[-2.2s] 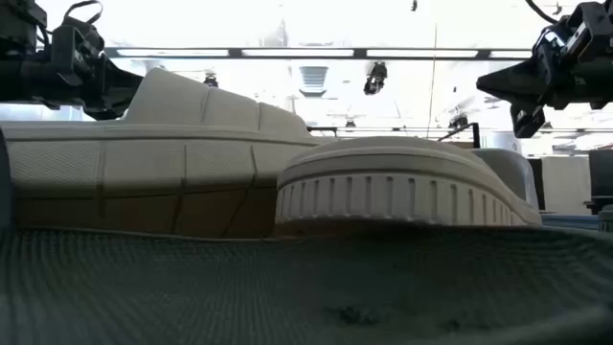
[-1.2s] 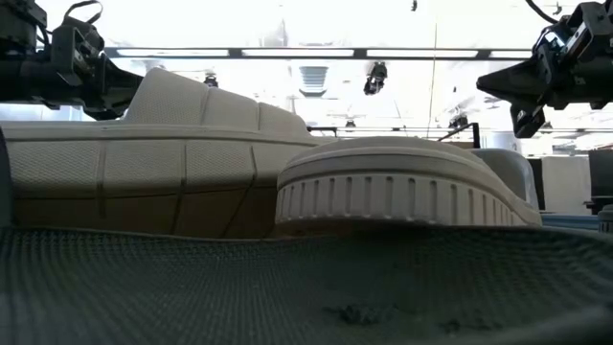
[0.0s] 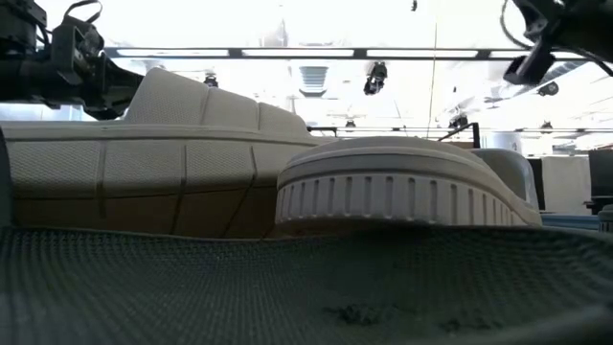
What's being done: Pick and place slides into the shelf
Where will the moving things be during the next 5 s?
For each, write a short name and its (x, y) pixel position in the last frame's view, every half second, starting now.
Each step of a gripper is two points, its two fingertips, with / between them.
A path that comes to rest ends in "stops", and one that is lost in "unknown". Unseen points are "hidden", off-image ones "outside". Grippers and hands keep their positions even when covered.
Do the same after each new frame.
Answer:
robot's left gripper: (164, 95)/(164, 95) (164, 92)/(164, 92) (163, 59)/(163, 59) (152, 19)/(152, 19) (163, 26)/(163, 26) (171, 43)/(171, 43) (140, 38)/(140, 38) (139, 72)/(139, 72) (141, 83)/(141, 83) (142, 92)/(142, 92) (143, 92)/(143, 92)
robot's right gripper: outside outside outside outside (367, 42)/(375, 53) (396, 10)/(416, 31) (383, 22)/(414, 45) (482, 29)/(519, 46) (439, 97)/(460, 104) (432, 129)/(445, 127) (408, 136)/(417, 130)

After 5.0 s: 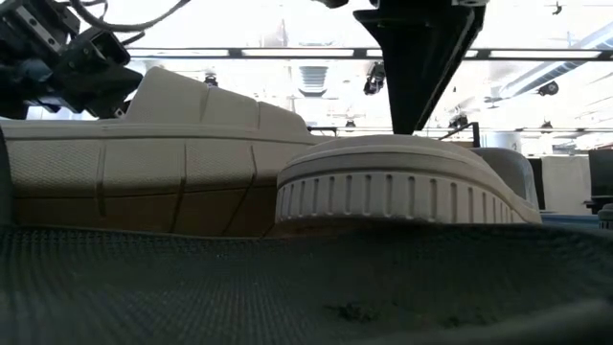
beige slide sandal: (408, 188) (410, 189) (411, 190) (414, 193) (420, 202) (383, 134) (352, 66) (360, 64) (378, 102) (379, 115) (405, 121)
beige slide sandal: (170, 165) (170, 165) (170, 165) (171, 165) (174, 169) (153, 149) (127, 148) (120, 165) stops
robot's left gripper: (143, 92)/(143, 92) (143, 93)/(143, 93) (143, 93)/(143, 93) (146, 95)/(146, 95) (150, 97)/(150, 97) (152, 105)/(152, 105) (153, 111)/(153, 111) (154, 109)/(154, 109) (182, 114)/(182, 114) (205, 103)/(205, 103) (213, 96)/(213, 96)
robot's right gripper: (408, 136)/(417, 130) (427, 148)/(431, 140) (453, 192)/(456, 176) (454, 215)/(457, 197) (437, 207)/(440, 198) (401, 161)/(402, 160) (342, 57)/(343, 57) (371, 69)/(371, 68) (367, 110)/(368, 110) (361, 112)/(361, 112) (397, 124)/(397, 124)

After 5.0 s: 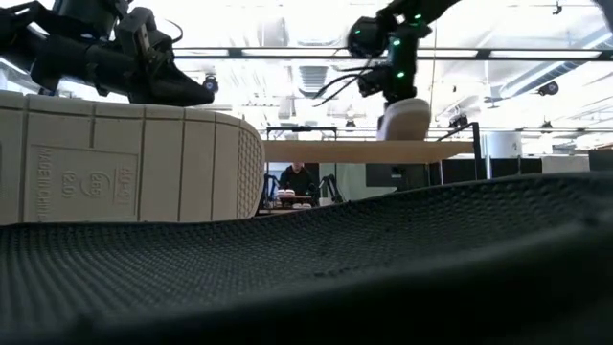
beige slide sandal: (404, 121) (423, 123) (426, 127) stops
robot's left gripper: (213, 96)/(213, 96) (214, 107)/(214, 107) (222, 115)/(222, 115) (227, 101)/(227, 101) (227, 106)/(227, 106) (227, 107)/(227, 107) (227, 108)/(227, 108) (222, 93)/(222, 93) (155, 123)/(155, 123) (95, 105)/(95, 105) (56, 118)/(24, 102)
robot's right gripper: (395, 127)/(395, 126) (407, 124)/(407, 124) (408, 131)/(408, 131) (411, 139)/(411, 139) (411, 140)/(411, 136) (424, 129)/(424, 122) (417, 106)/(420, 101) (411, 80)/(419, 90) (461, 28)/(474, 50) (475, 33)/(491, 54) (499, 45)/(515, 65)

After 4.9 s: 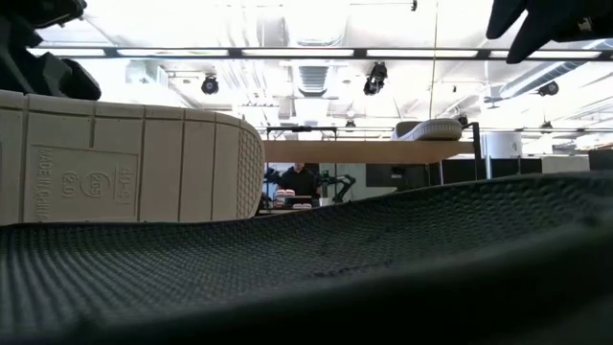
beige slide sandal: (120, 165) (120, 165) (179, 119) (242, 70) (303, 79) (329, 115) (342, 121) (346, 127) (347, 128) (356, 128) (369, 127)
robot's left gripper: (55, 121)/(33, 109) (89, 146)/(64, 139) (172, 173)/(168, 175) (262, 44)/(262, 44) (310, 67)/(310, 67) (343, 109)/(343, 109) (345, 105)/(352, 111) (324, 82)/(332, 87) (313, 122)/(314, 122) (322, 137)/(323, 137) (344, 140)/(345, 140)
robot's right gripper: (495, 43)/(512, 63) (500, 46)/(516, 65) (501, 50)/(517, 68) (518, 21)/(531, 31) outside outside outside outside outside outside outside

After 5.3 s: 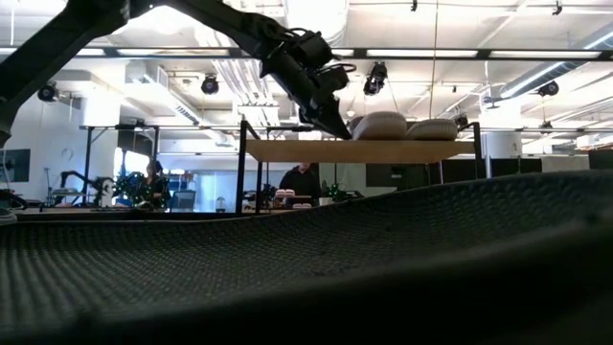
robot's left gripper: (349, 136)/(349, 136) (355, 139)/(355, 139) (337, 144)/(337, 144) (328, 136)/(329, 135) (336, 103)/(336, 102) (370, 87)/(370, 87) (396, 87)/(396, 86) (409, 122)/(409, 121) (400, 131)/(400, 130) (381, 85)/(382, 85) (325, 123)/(326, 122)
robot's right gripper: outside outside outside (469, 66)/(479, 70) (443, 105)/(443, 105) (440, 108)/(440, 108) (445, 115)/(445, 115) (445, 116)/(446, 116) (445, 116)/(445, 116) (449, 106)/(449, 106) (453, 98)/(453, 98)

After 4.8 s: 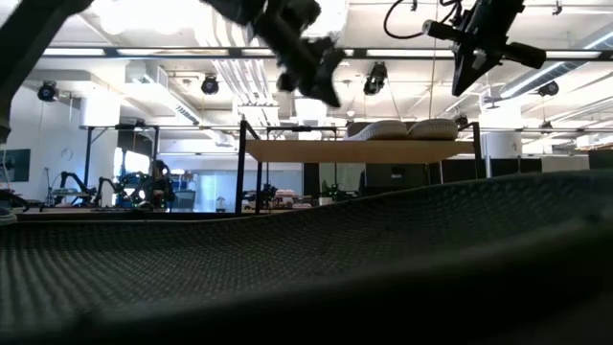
robot's left gripper: (337, 104)/(338, 104) (335, 135)/(336, 135) (348, 134)/(349, 134) (317, 105)/(317, 105) (277, 63)/(277, 62) (241, 80)/(242, 79) (220, 64)/(221, 63) (182, 86)/(183, 85) (175, 99)/(175, 99) (172, 104)/(172, 103) (171, 104)/(171, 104)
robot's right gripper: (453, 96)/(453, 96) (452, 101)/(452, 101) (453, 100)/(453, 100) (437, 73)/(437, 73) (429, 9)/(431, 13) (563, 68)/(583, 82) outside outside outside outside outside

